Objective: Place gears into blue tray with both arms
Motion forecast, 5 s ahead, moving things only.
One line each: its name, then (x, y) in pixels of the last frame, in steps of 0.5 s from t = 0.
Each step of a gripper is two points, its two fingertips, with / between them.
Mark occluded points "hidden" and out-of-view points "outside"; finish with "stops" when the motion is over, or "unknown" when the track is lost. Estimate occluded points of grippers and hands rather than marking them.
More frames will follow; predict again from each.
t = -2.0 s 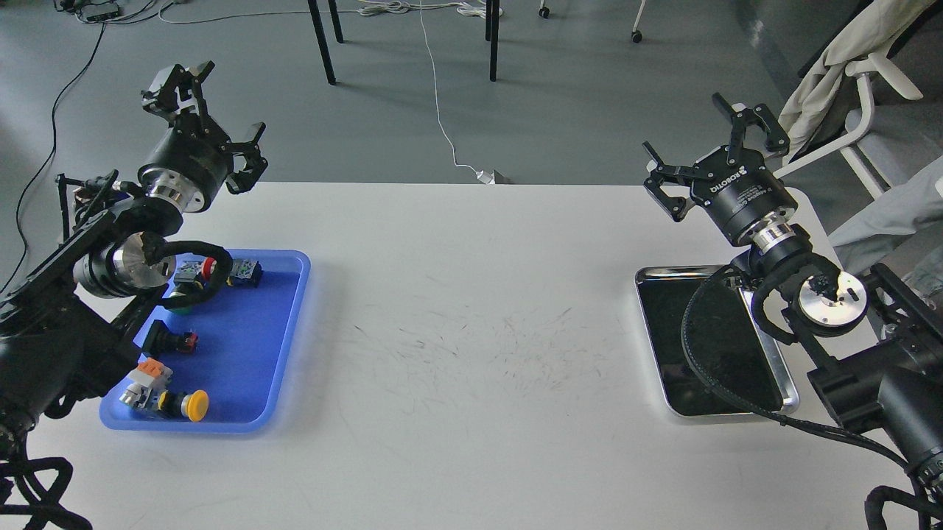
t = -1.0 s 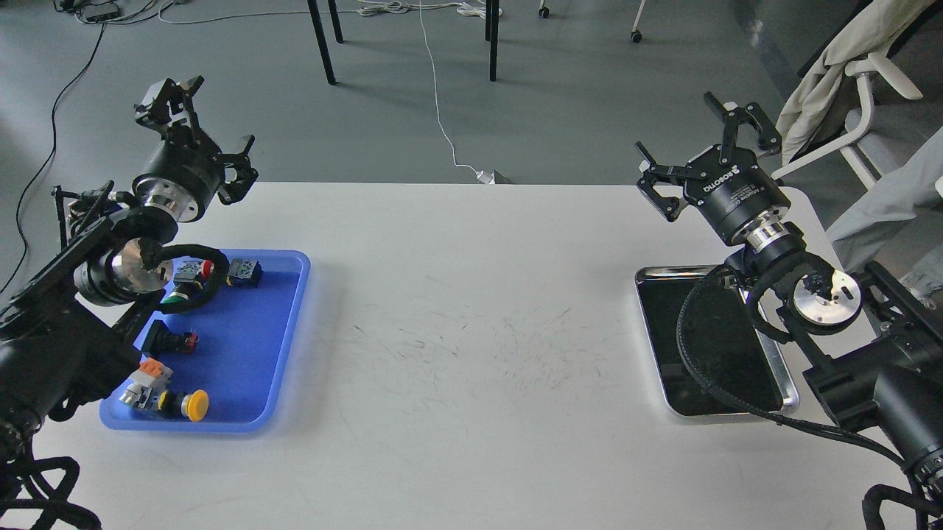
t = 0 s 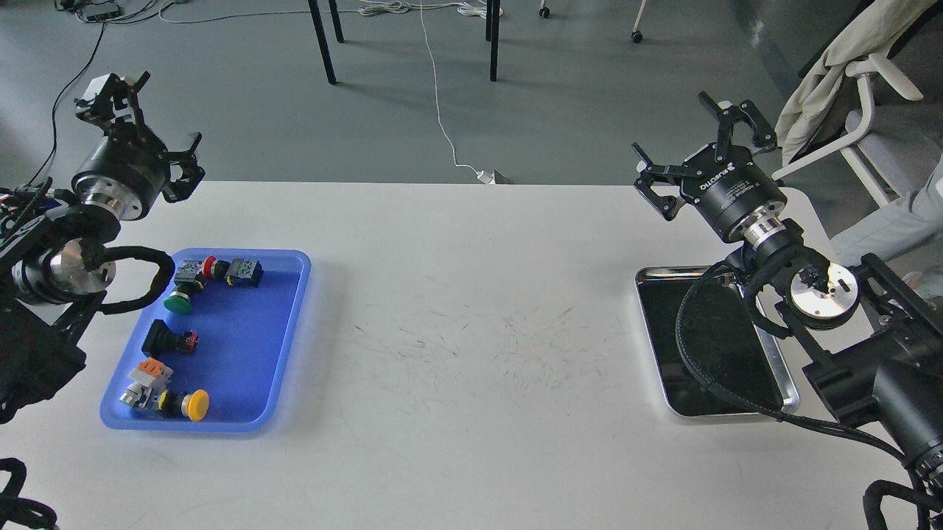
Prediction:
small black gear: (684, 322) (684, 322) (684, 322) (684, 322) (684, 322) (684, 322) (684, 322) (679, 321) (575, 232) (382, 271) (405, 313)
robot's left gripper: (141, 79)/(192, 133) (142, 80)/(193, 134) (158, 82)/(208, 136) (158, 79)/(209, 132) (145, 73)/(197, 127) (132, 69)/(185, 124) (123, 65)/(178, 120) stops
robot's right gripper: (700, 97)/(638, 142) (692, 112)/(633, 156) (681, 170)/(678, 232) (700, 289)/(754, 306) (670, 315)/(717, 321) (667, 310)/(697, 311) (671, 322)/(702, 322) (684, 328)/(685, 328) (604, 219)/(605, 219) (370, 282)/(371, 282) (408, 314)/(408, 314)

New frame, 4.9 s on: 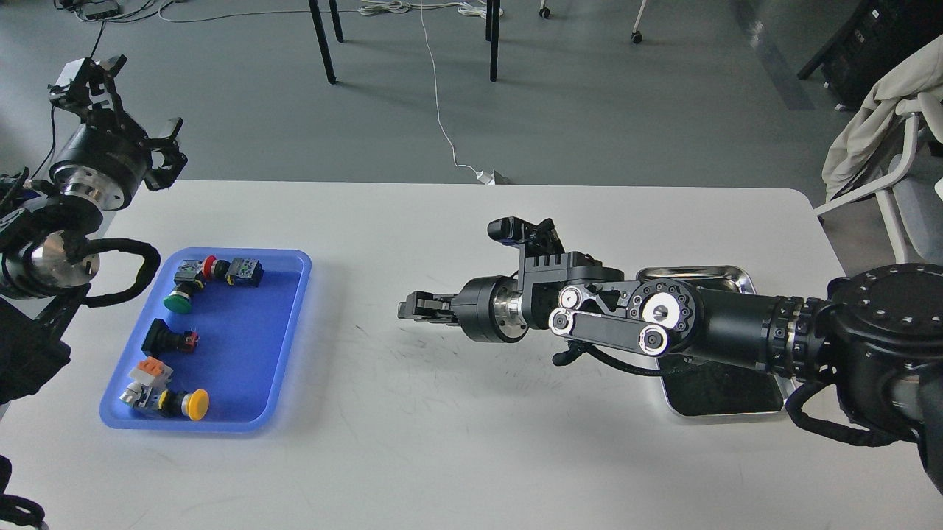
small black gear: (405, 311) (401, 331) (402, 352) (409, 365) (413, 372) stops
robot's right gripper: (407, 312)/(408, 312) (403, 333)/(404, 333) (402, 352)/(407, 354) (397, 357)/(421, 367) (384, 322)/(429, 345) (384, 186)/(419, 230) (590, 282)/(636, 299) (663, 339)/(716, 333) (690, 362)/(743, 357) (665, 364)/(711, 358) (683, 363)/(683, 362)

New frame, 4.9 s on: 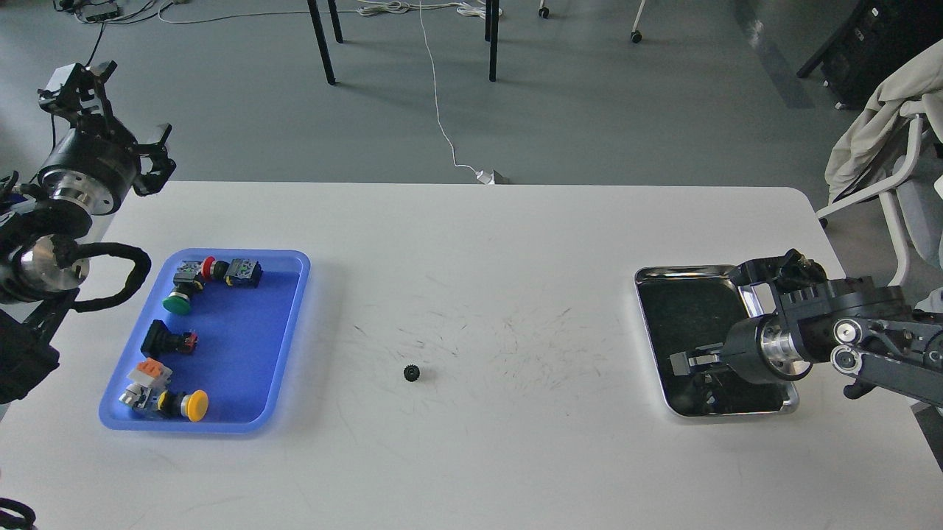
small black gear: (682, 367) (679, 343) (614, 305) (495, 287) (445, 312) (445, 318) (443, 332) (442, 339) stops
robot's left gripper: (107, 69)/(161, 125) (104, 68)/(158, 124) (103, 68)/(157, 123) (104, 59)/(159, 116) (103, 59)/(159, 116) (103, 59)/(158, 116) (102, 59)/(158, 116) (108, 59)/(162, 116) (204, 30)/(218, 93) (400, 226)/(358, 213) (480, 334)/(444, 290)
robot's right gripper: (679, 363)/(686, 362) (684, 358)/(685, 358) (654, 291)/(655, 291) (475, 280)/(476, 280) (447, 314)/(448, 314) (440, 316)/(455, 319) (413, 312)/(458, 326) (399, 189)/(434, 227) (715, 77)/(666, 137) (846, 170)/(774, 205) (833, 177)/(763, 212)

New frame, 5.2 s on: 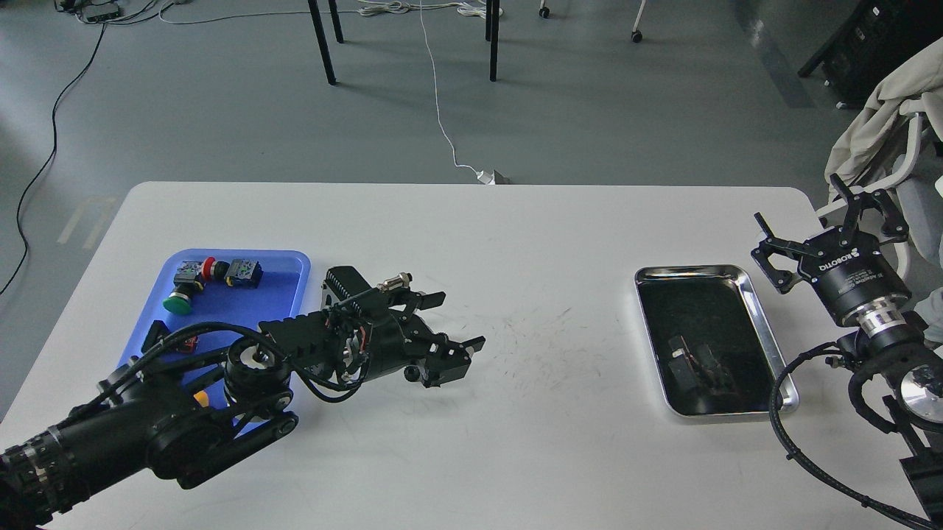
small black gear: (442, 340) (442, 340) (442, 340) (410, 317) (293, 287) (241, 309) (233, 317) (231, 321) hidden (231, 321) (231, 321)
robot's left gripper: (482, 340)/(445, 300) (456, 349)/(425, 318) (445, 346)/(435, 336) (421, 322)/(417, 319) (274, 286)/(270, 283) (246, 309)/(240, 306) (244, 318)/(220, 309) (247, 300)/(200, 284) (379, 278)/(337, 249) (460, 369)/(424, 327) (451, 381)/(425, 353)
robot's right gripper: (832, 177)/(761, 212) (834, 177)/(764, 213) (834, 178)/(764, 213) (834, 177)/(763, 213) (834, 175)/(764, 211) (833, 172)/(763, 208) (834, 173)/(764, 209) (833, 171)/(763, 208) (844, 158)/(772, 197) stops

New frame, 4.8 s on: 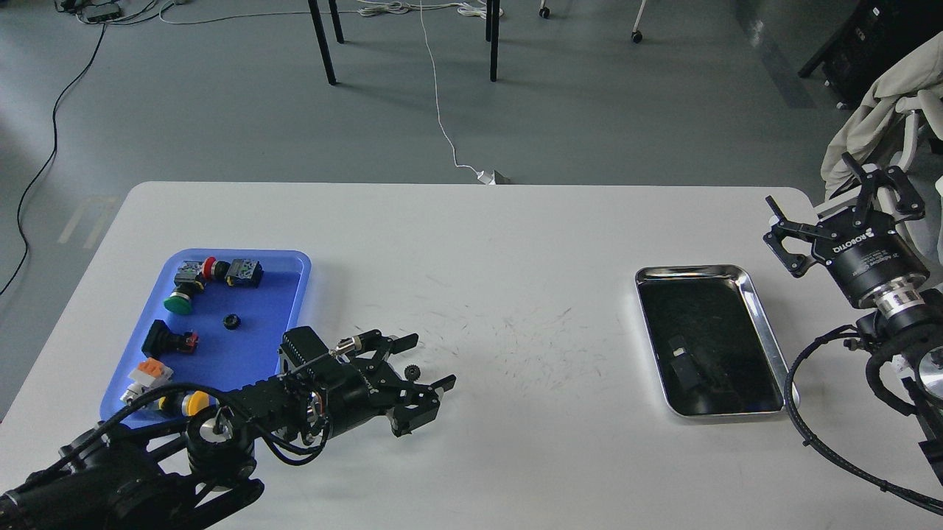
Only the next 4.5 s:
small black gear: (413, 372) (413, 372) (396, 368) (309, 346) (227, 327) (240, 346) (241, 354) stops
robot's left gripper: (453, 378)/(423, 346) (439, 377)/(418, 356) (421, 373)/(418, 370) (343, 312)/(340, 308) (230, 325)/(226, 323) (252, 347)/(244, 341) (259, 350)/(220, 327) (231, 193)/(185, 190) (199, 67)/(219, 128) (203, 94)/(244, 149)
robot's right gripper: (844, 155)/(773, 195) (845, 155)/(774, 195) (845, 155)/(774, 195) (845, 155)/(773, 195) (843, 155)/(772, 194) (843, 150)/(771, 190) (844, 149)/(772, 189) (845, 145)/(772, 185) (850, 133)/(774, 175) (848, 152)/(776, 193)

